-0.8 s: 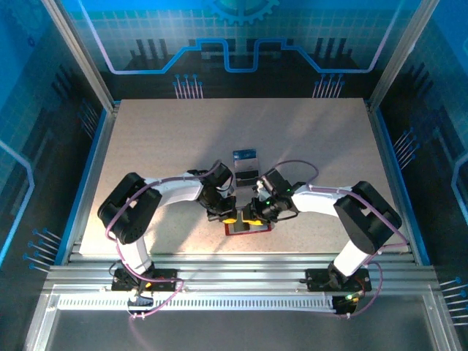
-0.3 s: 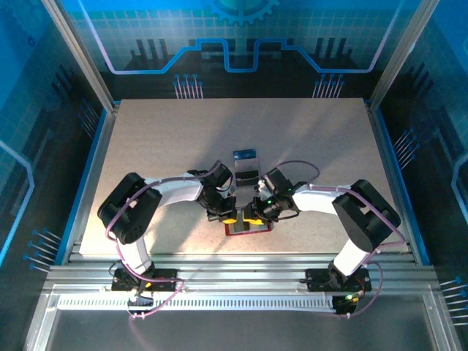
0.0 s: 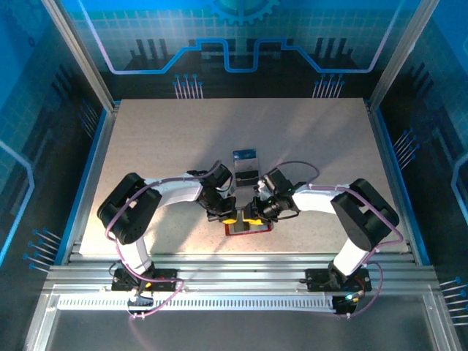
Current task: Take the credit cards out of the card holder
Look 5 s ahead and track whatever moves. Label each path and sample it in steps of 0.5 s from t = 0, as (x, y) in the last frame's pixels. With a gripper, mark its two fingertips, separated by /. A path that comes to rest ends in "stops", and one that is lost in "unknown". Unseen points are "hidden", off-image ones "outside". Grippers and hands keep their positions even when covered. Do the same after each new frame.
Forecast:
black credit card: (241, 221) (240, 222) (239, 222) (247, 219) (251, 204) (256, 189) (255, 180) (251, 176) (247, 174) stops
robot's left gripper: (234, 222)/(234, 222) (234, 222)/(234, 222) (233, 223)/(233, 223) (232, 223)/(232, 223) (231, 220)/(231, 220) (226, 214)/(226, 214) (212, 214)/(212, 214) (206, 215)/(206, 215) (205, 215)/(205, 215) (205, 215)/(205, 215) (192, 213)/(212, 204)
robot's right gripper: (244, 220)/(249, 222) (245, 221)/(248, 223) (248, 222)/(248, 222) (254, 218)/(254, 218) (261, 204)/(261, 204) (265, 187)/(265, 187) (258, 175)/(258, 175) (249, 168)/(249, 168) (251, 170)/(251, 170) (250, 172)/(250, 167) (256, 175)/(260, 151)

